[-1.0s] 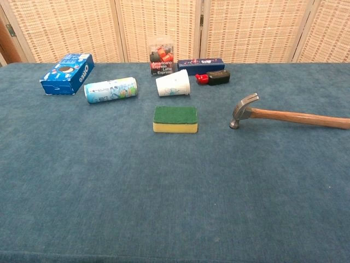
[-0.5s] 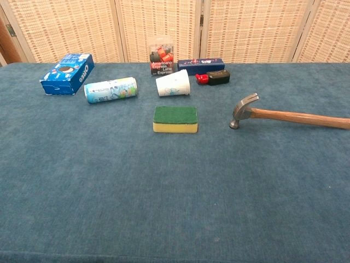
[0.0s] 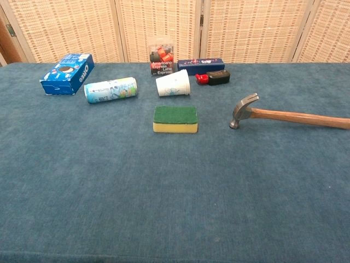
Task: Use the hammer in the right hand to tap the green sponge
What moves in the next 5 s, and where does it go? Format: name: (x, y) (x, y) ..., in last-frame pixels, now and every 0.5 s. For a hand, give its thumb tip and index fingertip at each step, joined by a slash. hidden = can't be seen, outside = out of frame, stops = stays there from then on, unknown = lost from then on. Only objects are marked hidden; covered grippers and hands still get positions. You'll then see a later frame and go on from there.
claw hammer with wooden handle: (287, 115) (287, 115) (287, 115) (287, 115) (287, 115) (287, 115) (287, 115) (286, 115) (284, 110) (279, 100) (272, 92)
right robot hand: outside (313, 102)/(295, 77) (293, 109)/(278, 88) (278, 120)/(265, 101) (270, 121)/(259, 108) (268, 120)/(258, 110) (268, 119)/(260, 111) (268, 118)/(262, 119) (269, 115)/(263, 115) (267, 105)/(261, 108) (261, 97)/(254, 102)

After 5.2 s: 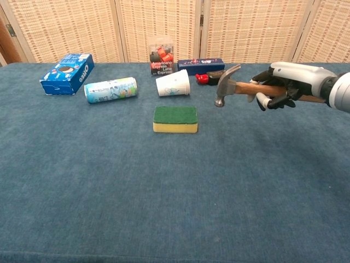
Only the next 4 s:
claw hammer with wooden handle: (269, 90) (234, 89) (220, 96) (221, 94) (226, 95) (229, 94) (262, 88) (275, 108) (267, 129)
right robot hand: (258, 95)/(250, 101) (224, 93)/(216, 99) (210, 100)/(205, 106) (211, 97)/(205, 104) (215, 99)/(209, 106) (219, 97)/(212, 104) (250, 90)/(242, 96) (272, 97)/(264, 84) (279, 99)/(272, 59)

